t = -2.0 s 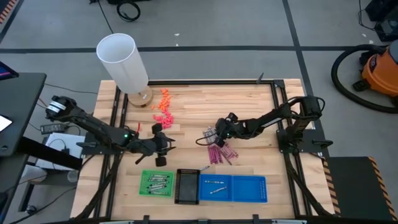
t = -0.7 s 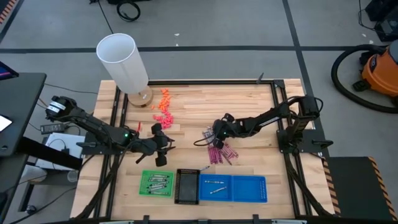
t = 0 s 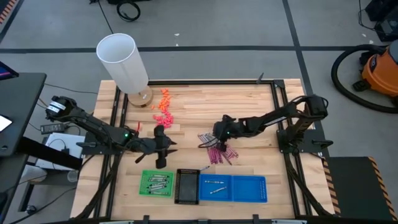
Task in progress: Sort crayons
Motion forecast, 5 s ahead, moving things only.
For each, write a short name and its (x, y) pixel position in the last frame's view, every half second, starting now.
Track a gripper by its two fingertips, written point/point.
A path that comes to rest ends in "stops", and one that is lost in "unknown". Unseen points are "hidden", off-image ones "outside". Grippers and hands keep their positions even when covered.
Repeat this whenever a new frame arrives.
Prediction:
gray wrapped crayon: (210, 142) (215, 156) (216, 177) (220, 194) stops
robot's right gripper: (213, 135)/(213, 134) (209, 155)/(209, 153) (217, 179)/(217, 177) (218, 185)/(217, 181) (213, 165)/(214, 161) (217, 141)/(218, 137) (214, 140)/(216, 133) (214, 140)/(216, 133) (215, 139)/(217, 133) (219, 140)/(220, 135) (219, 138)/(220, 138)

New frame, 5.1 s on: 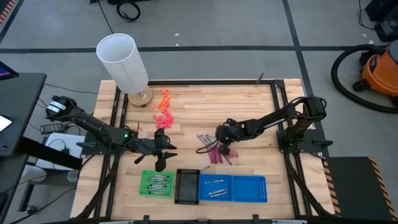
gray wrapped crayon: (215, 138) hidden hidden (213, 179) (214, 180) stops
gray wrapped crayon: (214, 182) (214, 182) (214, 182) (214, 182) (214, 182) (215, 187) (216, 190) stops
robot's left gripper: (177, 149)/(177, 154) (178, 147)/(178, 153) (177, 143)/(178, 149) (177, 142)/(178, 148) (178, 142)/(179, 148) (178, 142)/(179, 148) (178, 142)/(179, 148) (181, 141)/(181, 147) (183, 137)/(183, 143) (183, 137)/(183, 143) (179, 148)/(179, 154)
robot's right gripper: (220, 138)/(220, 138) (219, 140)/(219, 139) (216, 162)/(216, 161) (223, 178)/(222, 177) (222, 179)/(221, 178) (216, 171)/(216, 168) (210, 150)/(210, 146) (210, 141)/(211, 136) (209, 140)/(210, 135) (210, 139)/(211, 134) (213, 138)/(213, 137)

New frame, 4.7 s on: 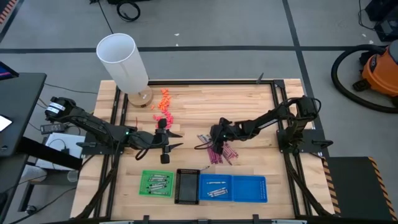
gray wrapped crayon: (210, 140) (209, 143) (208, 146) (211, 155) (215, 166) (218, 178) stops
robot's left gripper: (183, 137)/(183, 143) (178, 148)/(177, 154) (179, 145)/(179, 151) (181, 144)/(181, 149) (182, 142)/(182, 148) (181, 145)/(182, 151) (181, 146)/(181, 152) (181, 146)/(181, 152) (181, 145)/(182, 151) (181, 145)/(181, 151) (178, 148)/(178, 153)
robot's right gripper: (210, 139)/(212, 134) (213, 137)/(213, 137) (210, 146)/(210, 145) (212, 172)/(212, 171) (215, 181)/(215, 179) (214, 173)/(214, 170) (208, 144)/(209, 139) (206, 140)/(208, 133) (204, 139)/(206, 132) (207, 136)/(209, 130) (211, 136)/(212, 133)

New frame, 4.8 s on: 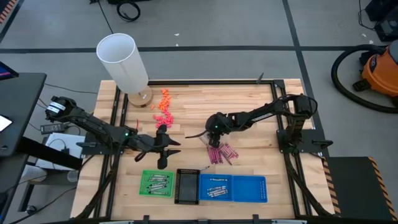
gray wrapped crayon: (208, 138) hidden hidden hidden hidden (214, 181) stops
robot's left gripper: (181, 145)/(181, 151) (178, 148)/(178, 154) (180, 146)/(180, 152) (183, 142)/(183, 148) (182, 146)/(182, 152) (182, 146)/(182, 152) (183, 145)/(183, 151) (183, 146)/(182, 152) (181, 144)/(181, 150) (187, 141)/(187, 147) (194, 142)/(193, 147)
robot's right gripper: (209, 135)/(211, 130) (213, 136)/(213, 135) (210, 142)/(210, 141) (212, 166)/(212, 165) (218, 185)/(218, 183) (215, 186)/(215, 184) (214, 179)/(213, 175) (204, 152)/(203, 147) (203, 140)/(203, 136) (206, 133)/(206, 129) (208, 133)/(209, 129)

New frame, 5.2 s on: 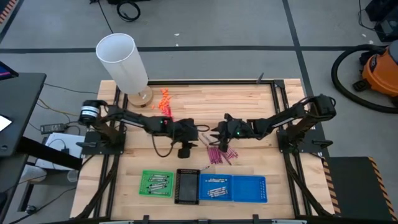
pale pink crayon: (203, 141) (203, 141) (203, 141) (203, 141) (203, 140) (201, 141) (196, 148) (192, 163) (189, 176) (188, 179) (188, 180)
robot's left gripper: (198, 141)/(198, 146) (202, 138)/(201, 143) (202, 137)/(201, 142) (202, 136)/(200, 141) (200, 137)/(199, 142) (199, 141)/(199, 141) (191, 142)/(190, 142) (190, 157)/(190, 157) (184, 177)/(184, 178) (187, 177)/(185, 182) (199, 153)/(198, 160)

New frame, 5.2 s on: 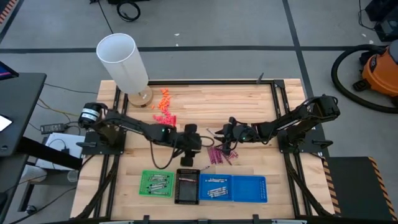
gray wrapped crayon: (212, 134) (212, 134) (213, 134) (213, 134) (213, 131) (212, 132) (210, 133) (204, 141) (202, 156) (206, 169) (212, 179)
robot's left gripper: (201, 145)/(200, 152) (206, 131)/(206, 137) (208, 126)/(207, 132) (212, 127)/(211, 133) (211, 128)/(210, 134) (210, 131)/(209, 133) (206, 132)/(206, 133) (204, 141)/(204, 141) (204, 157)/(204, 158) (206, 171)/(206, 171) (213, 185)/(213, 186)
robot's right gripper: (214, 137)/(215, 133) (217, 136)/(218, 132) (218, 137)/(219, 133) (218, 137)/(219, 133) (218, 138)/(219, 134) (219, 137)/(220, 133) (222, 132)/(223, 128) (227, 125)/(230, 122) stops

